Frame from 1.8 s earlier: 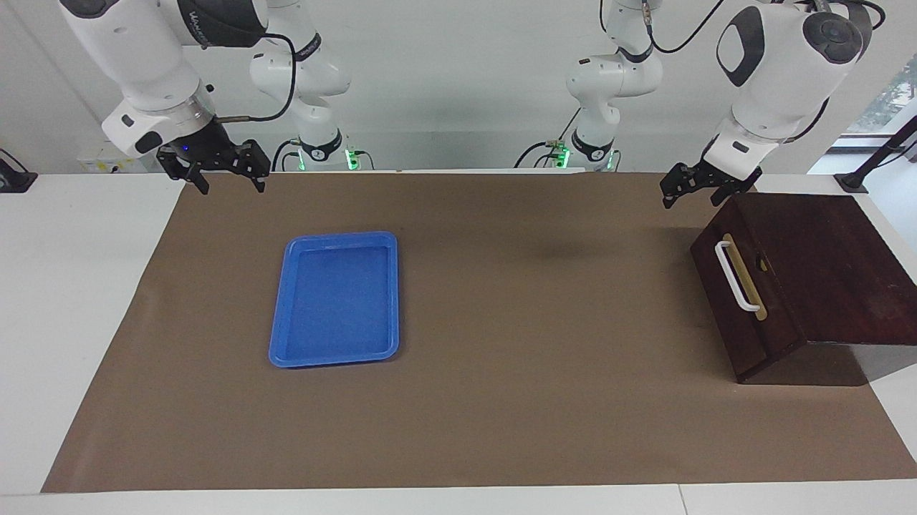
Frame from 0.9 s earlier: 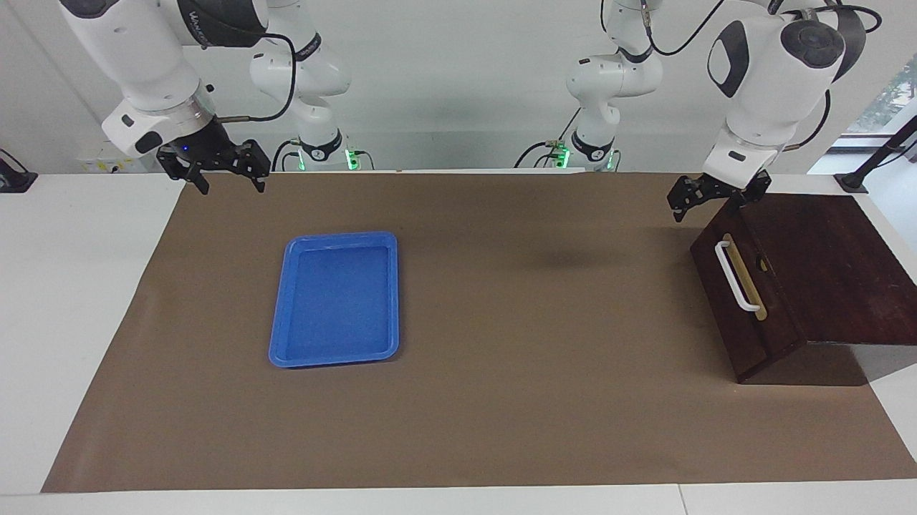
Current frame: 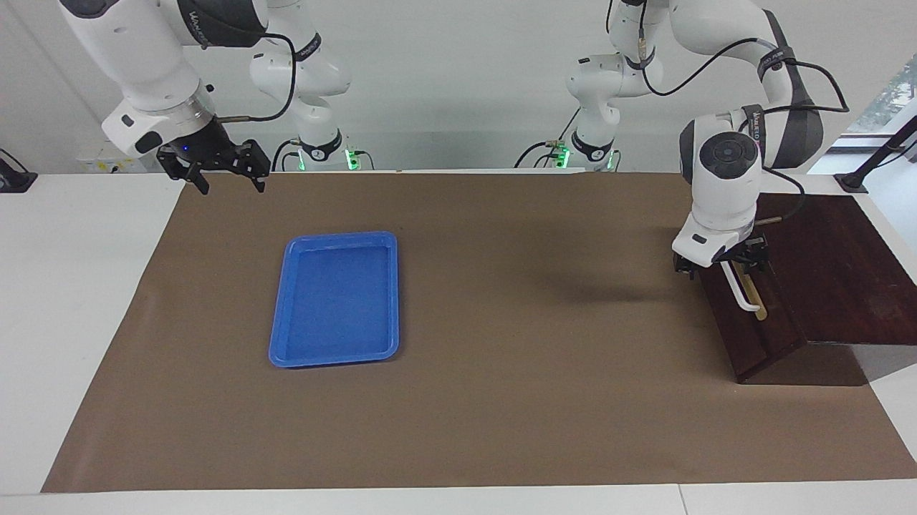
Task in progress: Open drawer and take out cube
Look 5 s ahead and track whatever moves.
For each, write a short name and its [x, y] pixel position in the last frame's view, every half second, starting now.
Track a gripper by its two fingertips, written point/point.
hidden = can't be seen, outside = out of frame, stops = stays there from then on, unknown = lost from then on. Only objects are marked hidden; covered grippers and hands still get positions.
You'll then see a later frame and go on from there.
wooden drawer with white handle: [800, 285] [800, 285] [799, 285] [792, 285] [747, 286] [738, 286] stops
robot's left gripper: [695, 275]/[745, 269] [701, 286]/[749, 280] [693, 293]/[739, 288] [669, 295]/[716, 293] [641, 294]/[687, 295] [630, 289]/[675, 291] [630, 263]/[679, 263] [694, 248]/[738, 237] [735, 259]/[747, 225] [737, 274]/[724, 236] [740, 282]/[722, 245]

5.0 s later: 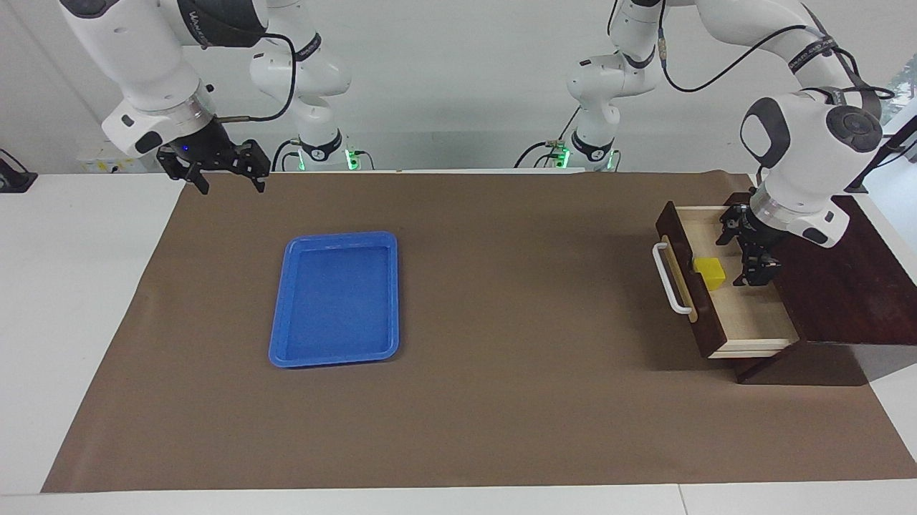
yellow cube: [708, 273] [708, 273] [708, 273] [709, 271] [696, 255] [616, 241] [561, 239] [540, 240] [528, 242] [521, 243] [518, 242]
robot's left gripper: [741, 282]/[723, 245] [732, 285]/[714, 249] [725, 284]/[710, 252] [723, 280]/[713, 258] [741, 250]/[728, 227] [630, 251]/[620, 228] [569, 247]/[560, 225] [551, 250]/[543, 228] [541, 248]/[533, 227] [536, 251]/[528, 230] [530, 250]/[523, 228]
robot's right gripper: [208, 189]/[260, 188] [207, 189]/[259, 188] [207, 189]/[258, 188] [207, 188]/[259, 187] [211, 189]/[262, 187] [255, 190]/[297, 193] [343, 213]/[369, 232] [415, 237]/[426, 270] [459, 247]/[467, 284] [486, 232]/[498, 269] [498, 224]/[512, 259]

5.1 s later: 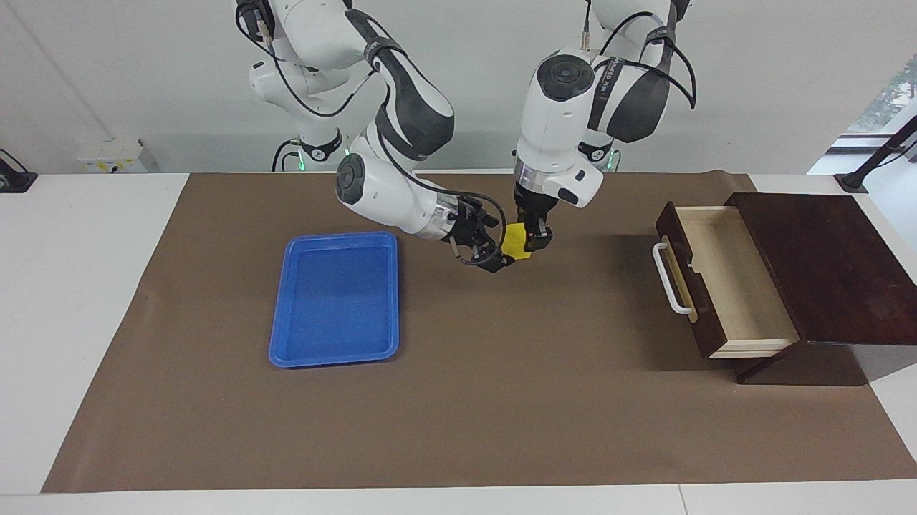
wooden drawer with white handle: [736, 286] [736, 286] [736, 286] [736, 286] [736, 286] [736, 286] [736, 286] [737, 286] [757, 285] [789, 285] [799, 285]
yellow cube: [517, 242] [516, 242] [516, 242] [513, 241] [512, 240] [478, 259] [409, 281] [345, 286] [317, 280] [311, 278] [307, 293]
robot's left gripper: [531, 250]/[523, 228] [529, 250]/[522, 229] [529, 250]/[522, 229] [526, 249]/[519, 227] [528, 251]/[519, 226] [547, 262]/[535, 225] [626, 279]/[618, 243] [679, 290]/[673, 253] [708, 290]/[704, 253] [748, 287]/[744, 251] [709, 288]/[708, 252]
robot's right gripper: [498, 224]/[512, 259] [501, 222]/[516, 256] [502, 221]/[517, 255] [506, 232]/[514, 253] [504, 233]/[512, 253] [490, 242]/[497, 264] [381, 277]/[382, 301] [335, 277]/[337, 299] [312, 270]/[314, 291] [309, 272]/[311, 292] [307, 293]/[307, 313]

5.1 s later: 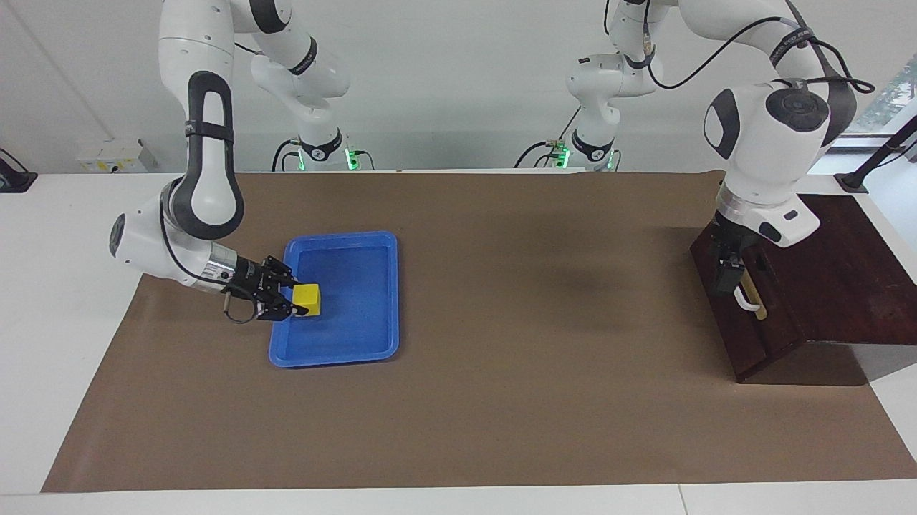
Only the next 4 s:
yellow cube: [305, 299] [305, 314] stops
robot's left gripper: [687, 272]/[698, 240] [671, 215]/[713, 203] [694, 214]/[737, 204] [681, 208]/[727, 203] stops
robot's right gripper: [307, 297]/[307, 317] [306, 308]/[305, 328] [308, 307]/[307, 330] [297, 294]/[302, 327] [258, 264]/[287, 282] [225, 223]/[270, 225] [221, 184]/[271, 182] [227, 197]/[275, 195] [221, 187]/[271, 186]

